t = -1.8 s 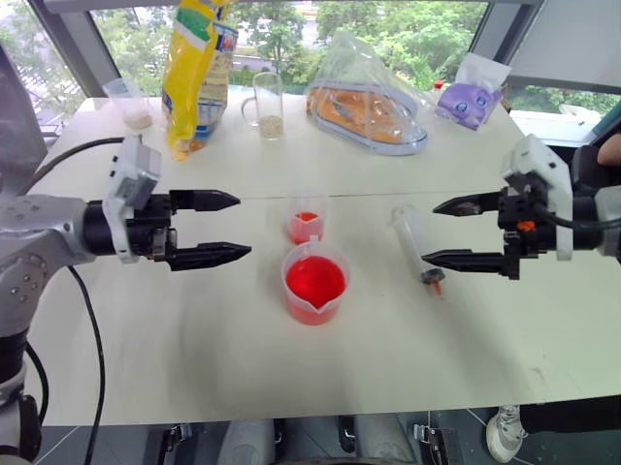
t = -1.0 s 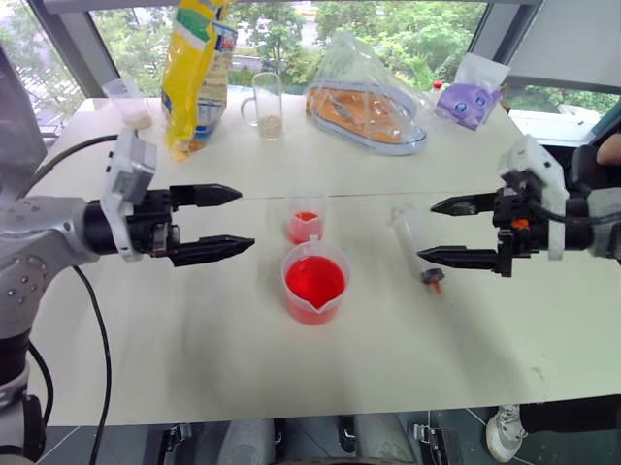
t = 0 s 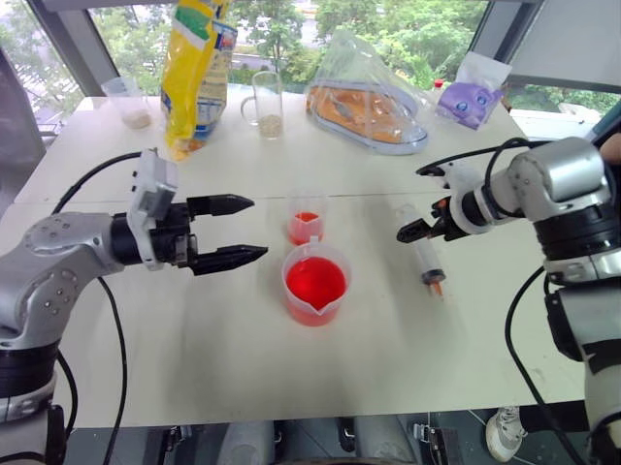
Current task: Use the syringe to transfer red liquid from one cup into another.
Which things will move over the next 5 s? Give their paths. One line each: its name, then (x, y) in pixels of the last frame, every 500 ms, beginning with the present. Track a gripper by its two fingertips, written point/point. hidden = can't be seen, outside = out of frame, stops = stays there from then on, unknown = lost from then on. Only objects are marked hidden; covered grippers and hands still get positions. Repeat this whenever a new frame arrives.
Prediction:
clear plastic syringe: (417, 247) (423, 247) (408, 201) (349, 131) (314, 219) (313, 241) (312, 245) (312, 245) (312, 245) (312, 237) (311, 231)
left gripper: (255, 203)/(269, 249) (252, 196)/(270, 243) (249, 183)/(267, 231) (248, 160)/(261, 206) (267, 164)/(275, 214) (289, 183)/(296, 233) (296, 196)/(302, 233) (298, 207)/(305, 230) (301, 218)/(307, 226) (304, 201)/(310, 210) (296, 187)/(303, 202)
right gripper: (415, 235)/(397, 238) (418, 243)/(404, 247) (399, 200)/(387, 199) (347, 137)/(323, 165) (315, 209)/(297, 242) (313, 231)/(297, 263) (312, 235)/(297, 267) (312, 235)/(297, 267) (312, 235)/(297, 267) (313, 230)/(296, 259) (312, 227)/(295, 257)

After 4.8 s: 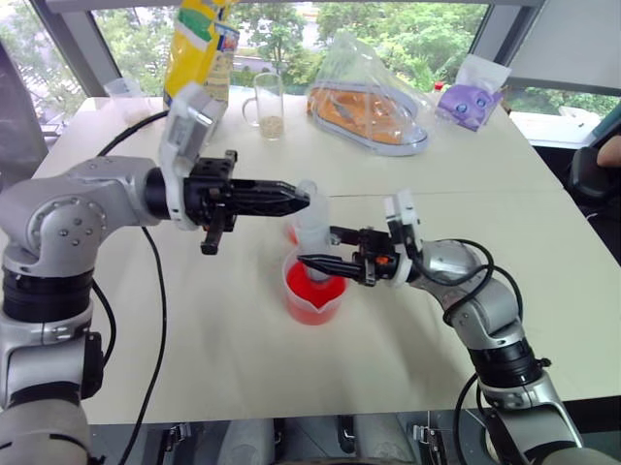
clear plastic syringe: (312, 233) (308, 228) (304, 223) (313, 182) (312, 126) (300, 127) (294, 147) (293, 153) (293, 156) (296, 155) (300, 153)
left gripper: (304, 193)/(310, 202) (284, 179)/(292, 202) (265, 165)/(273, 202) (239, 162)/(249, 202) (226, 169)/(240, 208) (239, 139)/(257, 178) (266, 94)/(290, 130) (290, 94)/(298, 101) (292, 100)/(299, 107) (290, 105)/(304, 117) (288, 108)/(311, 127)
right gripper: (313, 229)/(296, 258) (311, 225)/(293, 255) (308, 221)/(289, 252) (315, 189)/(294, 219) (312, 137)/(291, 160) (301, 132)/(281, 151) (296, 147)/(277, 168) (295, 151)/(277, 172) (295, 154)/(277, 175) (299, 150)/(279, 171) (303, 146)/(283, 167)

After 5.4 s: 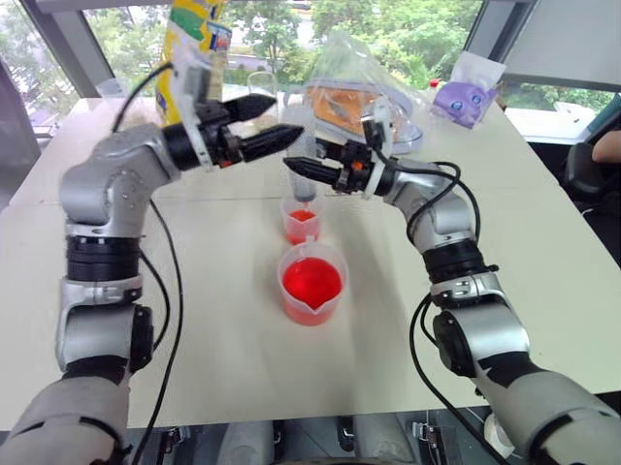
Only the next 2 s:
clear plastic syringe: (301, 147) (301, 141) (357, 81) (418, 185) (423, 248)
left gripper: (277, 100)/(305, 129) (230, 186)/(241, 226) (232, 203)/(241, 251) (241, 208)/(246, 260) (246, 214)/(245, 269)
right gripper: (303, 139)/(282, 160) (302, 135)/(281, 155) (359, 75)/(338, 83) (412, 189)/(398, 191) (418, 241)/(403, 244)

